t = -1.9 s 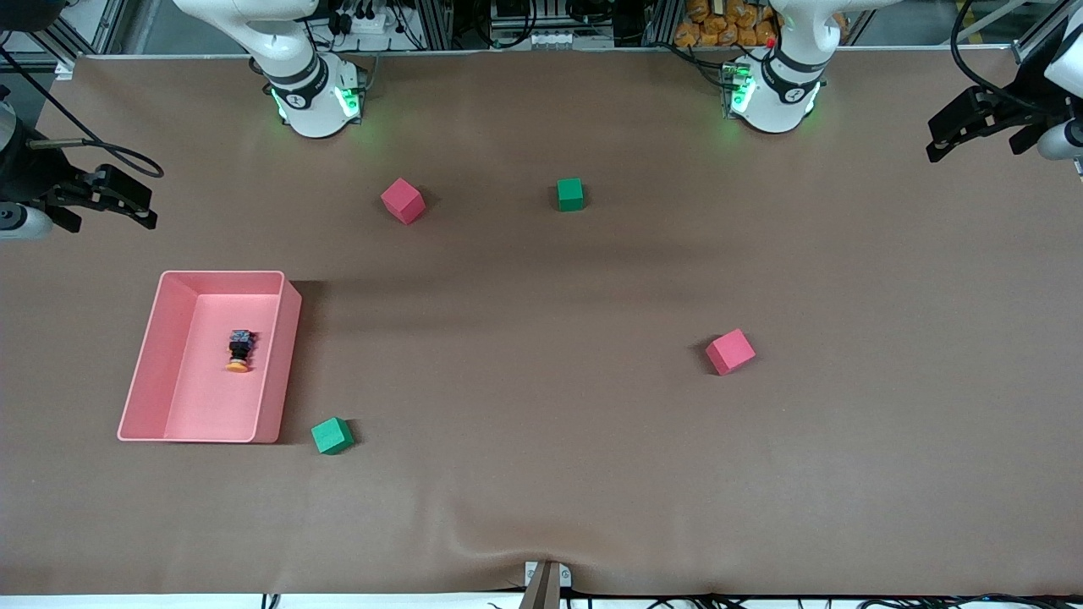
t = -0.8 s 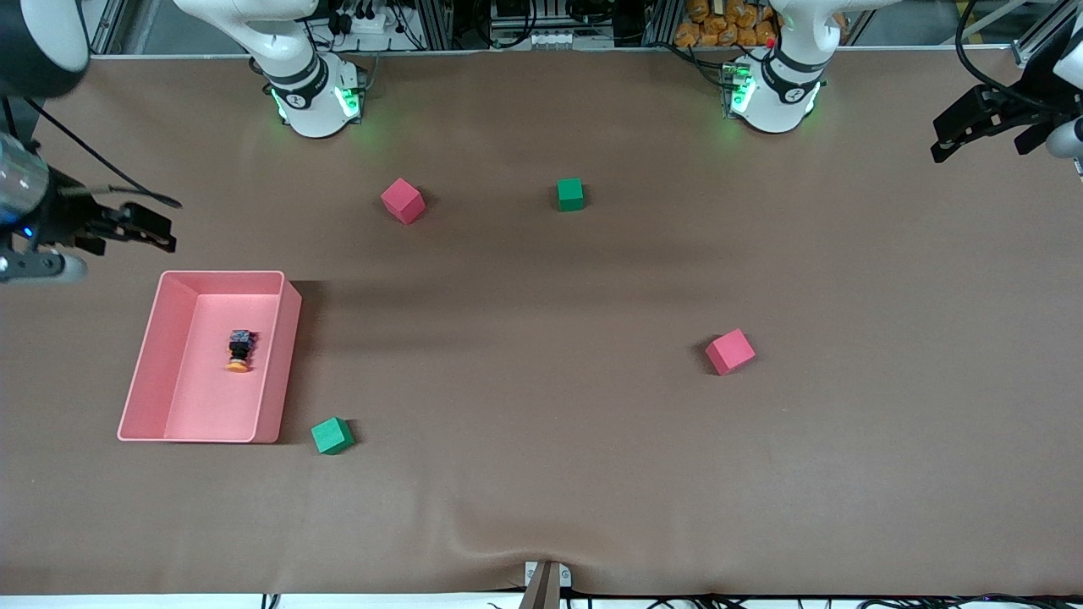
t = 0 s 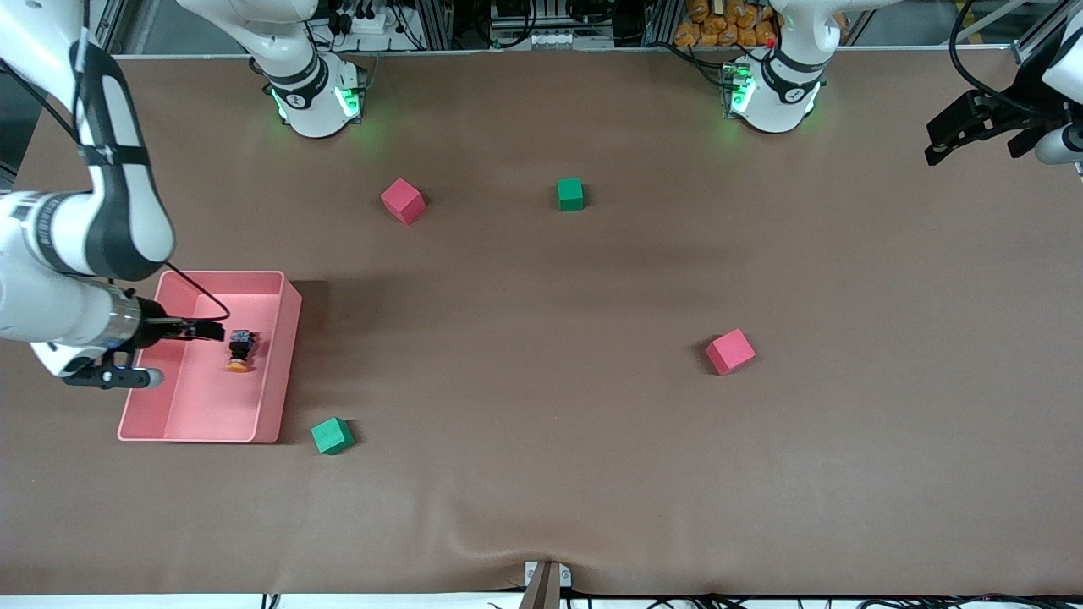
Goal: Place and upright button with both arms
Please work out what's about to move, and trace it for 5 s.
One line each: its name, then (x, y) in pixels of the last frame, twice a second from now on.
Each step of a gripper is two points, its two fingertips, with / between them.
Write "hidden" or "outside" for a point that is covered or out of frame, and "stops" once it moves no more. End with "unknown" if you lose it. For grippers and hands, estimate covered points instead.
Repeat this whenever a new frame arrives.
black push button with orange cap: (240, 350) (240, 350) (240, 350) (240, 350) (249, 348) (295, 340) (340, 332) (479, 321) (560, 308) (578, 302) (585, 300)
robot's left gripper: (932, 159)/(1009, 151) (931, 160)/(1008, 152) (930, 161)/(1007, 153) (928, 162)/(1004, 154) (914, 161)/(991, 155) (920, 159)/(998, 152) (920, 161)/(998, 154) (918, 161)/(996, 154) (896, 164)/(970, 161) (874, 163)/(947, 162) (858, 187)/(928, 186)
robot's right gripper: (168, 332)/(217, 334) (188, 343)/(233, 342) (205, 349)/(248, 348) (220, 351)/(258, 351) (223, 355)/(240, 354) (198, 346)/(217, 345) (324, 333)/(344, 335) (470, 324)/(490, 324) (552, 306)/(570, 305) (573, 301)/(591, 300) (561, 307)/(599, 305)

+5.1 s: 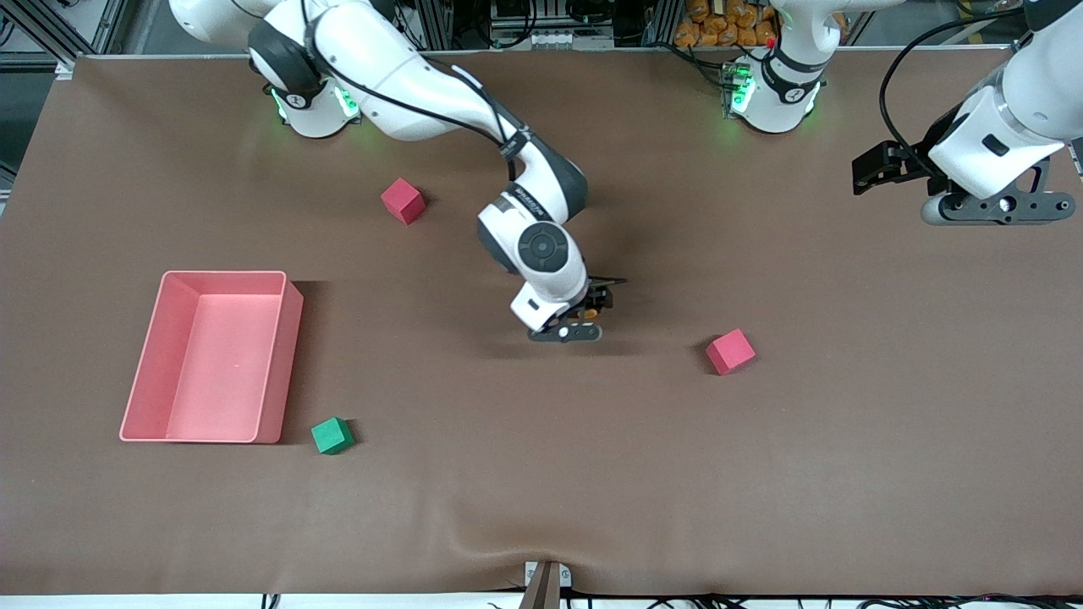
robot's left gripper: (858, 189)/(927, 188) (823, 203)/(889, 203) (688, 221)/(745, 222) (598, 242)/(649, 242) (571, 278)/(615, 277) (564, 279)/(607, 279) (570, 284)/(608, 285) (572, 284)/(605, 285) (573, 286)/(604, 287) (577, 290)/(595, 290) (571, 298)/(590, 298)
robot's right gripper: (551, 310)/(594, 309) (445, 338)/(498, 347) (245, 317)/(303, 335) (140, 277)/(198, 298) (120, 238)/(179, 254) (82, 226)/(143, 236) (69, 232)/(132, 243) (70, 227)/(134, 238) (70, 227)/(134, 238) (71, 228)/(136, 236) (73, 228)/(140, 229)

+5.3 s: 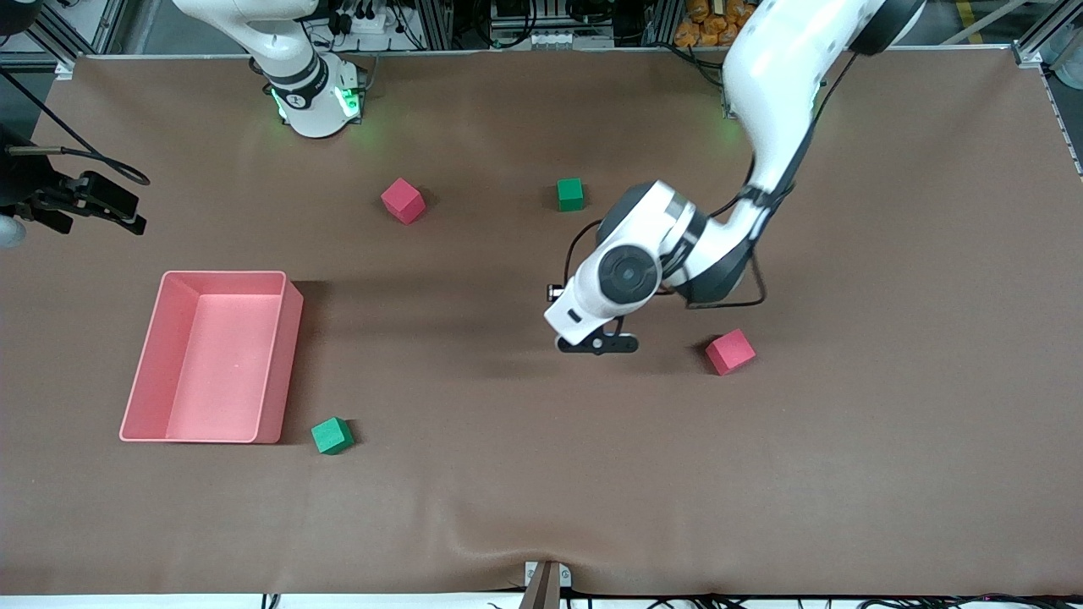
black push button with orange cap: hidden hidden (706, 407) (615, 423) (573, 397) (551, 367) (547, 345) stops
robot's left gripper: (570, 298)/(591, 298) (690, 340)/(714, 337) (702, 410)/(725, 406) (587, 413)/(612, 415) (544, 392)/(567, 392) (540, 374)/(561, 371) (542, 355)/(560, 350) (538, 353)/(563, 347) (505, 322)/(547, 307) (491, 274)/(539, 253) (571, 274)/(634, 252)

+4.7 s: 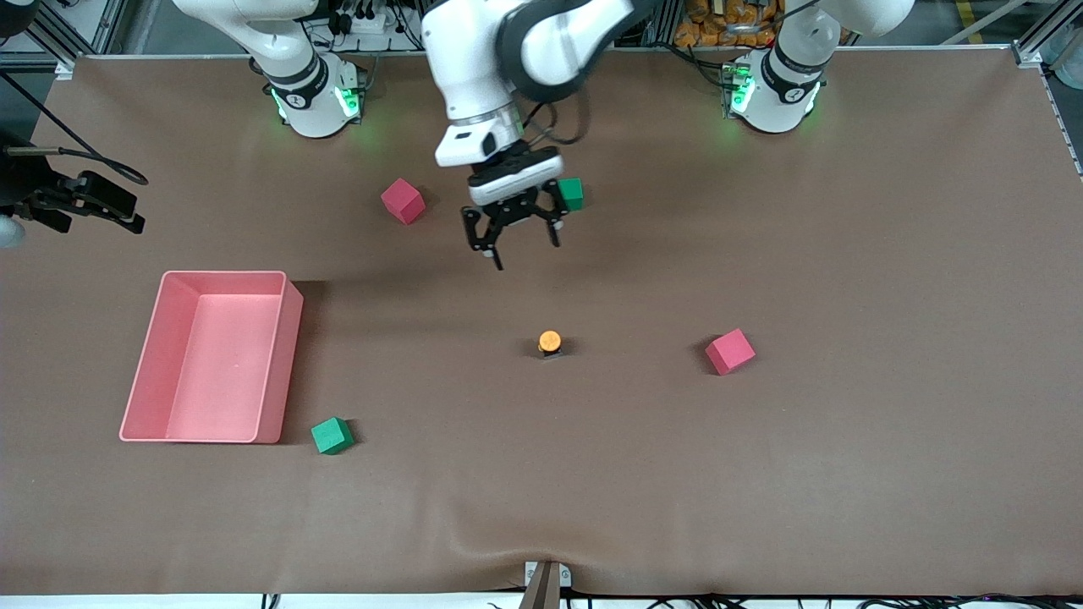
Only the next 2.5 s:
robot's left gripper: (501, 270)/(553, 248) (639, 267)/(709, 249) (812, 254)/(884, 238) (912, 248)/(992, 245) (926, 231)/(1005, 230) (902, 212)/(979, 214)

